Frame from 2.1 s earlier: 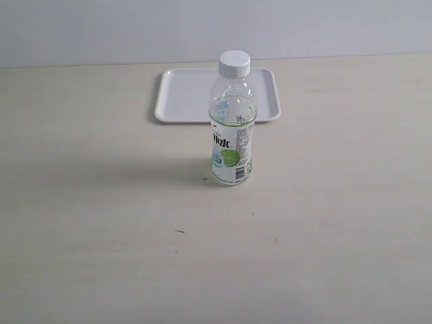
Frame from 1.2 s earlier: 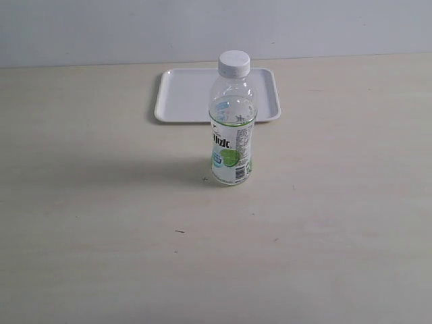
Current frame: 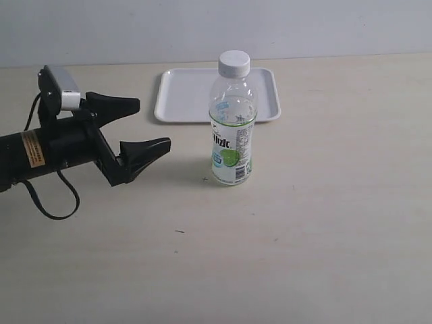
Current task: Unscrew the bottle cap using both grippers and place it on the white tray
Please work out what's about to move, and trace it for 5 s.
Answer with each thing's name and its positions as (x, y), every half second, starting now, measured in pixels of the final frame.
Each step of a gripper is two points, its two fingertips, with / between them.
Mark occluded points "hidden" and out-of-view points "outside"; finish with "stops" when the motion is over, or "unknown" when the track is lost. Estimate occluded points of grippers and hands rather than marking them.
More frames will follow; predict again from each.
white bottle cap: (234, 63) (234, 63) (234, 63) (234, 63) (234, 63) (234, 63) (234, 63) (240, 70) stops
robot's left gripper: (143, 105)/(172, 143) (174, 109)/(204, 147) (201, 124)/(228, 163) (216, 126)/(241, 165) (239, 130)/(263, 173) (239, 132)/(255, 156) (239, 132)/(255, 156) (241, 132)/(256, 159) stops
robot's right gripper: outside outside outside outside outside outside outside outside outside (417, 45)/(417, 45) (266, 45)/(267, 45)

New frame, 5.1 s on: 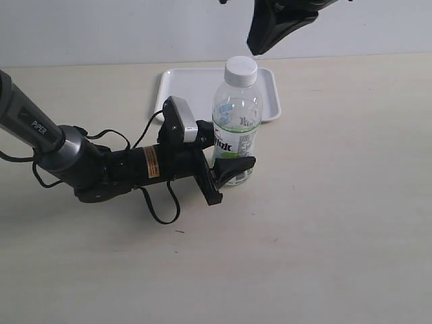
white bottle cap: (241, 71) (242, 73) (244, 76) (248, 80) stops
robot's right gripper: (252, 51)/(253, 51) (218, 54)/(259, 48) (222, 77)/(264, 63) (223, 82)/(266, 64) (224, 90)/(265, 70) (226, 92)/(264, 74) (227, 95)/(262, 78) (228, 89)/(264, 72) (230, 88)/(261, 74) (232, 92)/(257, 72) (237, 95)/(252, 69)

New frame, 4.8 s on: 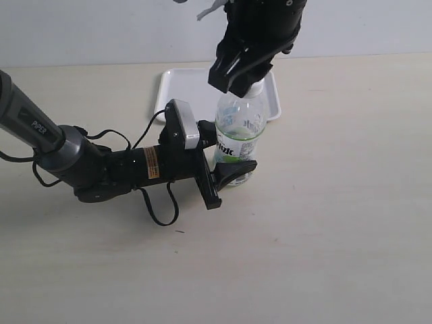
white bottle cap: (248, 82) (248, 82) (246, 81) (240, 80) (232, 78) (223, 77) (222, 77) (232, 74) (237, 72) stops
clear plastic bottle with lime label: (240, 133) (240, 133) (240, 133) (237, 132) (233, 130) (229, 128) (229, 129) (232, 129) stops
robot's right gripper: (235, 94)/(254, 69) (238, 96)/(251, 68) (245, 98)/(244, 67) (255, 96)/(235, 67) (256, 91)/(225, 70) (229, 74)/(227, 73) (251, 90)/(210, 55) (217, 93)/(239, 47) (212, 81)/(245, 40) (207, 76)/(251, 45) (215, 82)/(252, 57)

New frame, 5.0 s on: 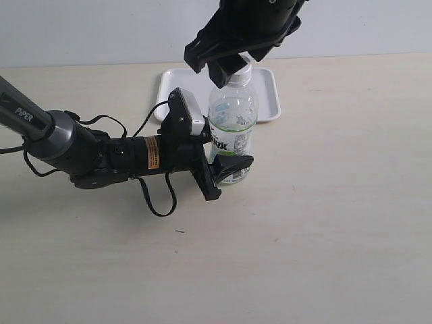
robot's right gripper: (215, 82)/(252, 57) (215, 88)/(248, 65) (219, 83)/(249, 63) (222, 82)/(246, 62) (233, 88)/(235, 57) (235, 69)/(235, 69) (240, 77)/(230, 60) (217, 60)/(244, 24) (209, 71)/(252, 55) (209, 73)/(251, 58) (215, 79)/(246, 67)

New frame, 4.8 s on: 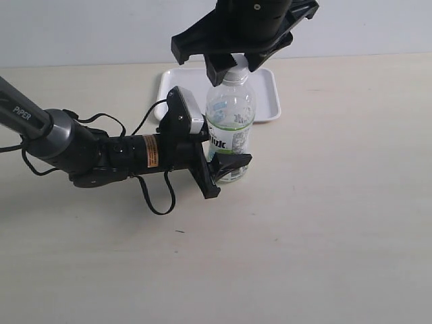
white bottle cap: (232, 68) (232, 68) hidden (235, 74) (233, 73) (231, 71) (229, 70) hidden (288, 30) (271, 66) (259, 93)
robot's right gripper: (211, 80)/(247, 67) (216, 81)/(245, 65) (225, 93)/(241, 67) (239, 97)/(234, 65) (245, 87)/(221, 60) (246, 82)/(217, 60) (245, 59)/(214, 34) outside (255, 40)/(277, 43) (244, 83)/(263, 86) (245, 94)/(264, 95)

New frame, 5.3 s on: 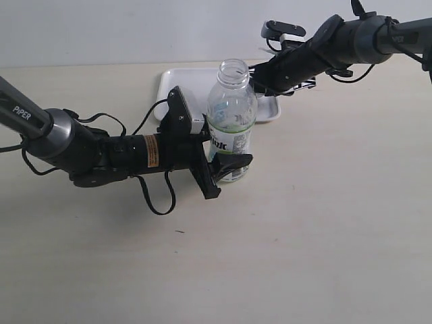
robot's left gripper: (240, 131)/(254, 159) (240, 131)/(254, 159) (240, 131)/(254, 159) (239, 129)/(254, 158) (236, 120)/(257, 161) (226, 125)/(244, 165) (195, 130)/(208, 163) (186, 128)/(186, 128) (130, 77)/(131, 77) (83, 48)/(83, 49) (45, 80)/(45, 81)
robot's right gripper: (245, 93)/(264, 94) (241, 95)/(267, 96) (246, 23)/(279, 20) outside outside outside outside outside outside outside outside

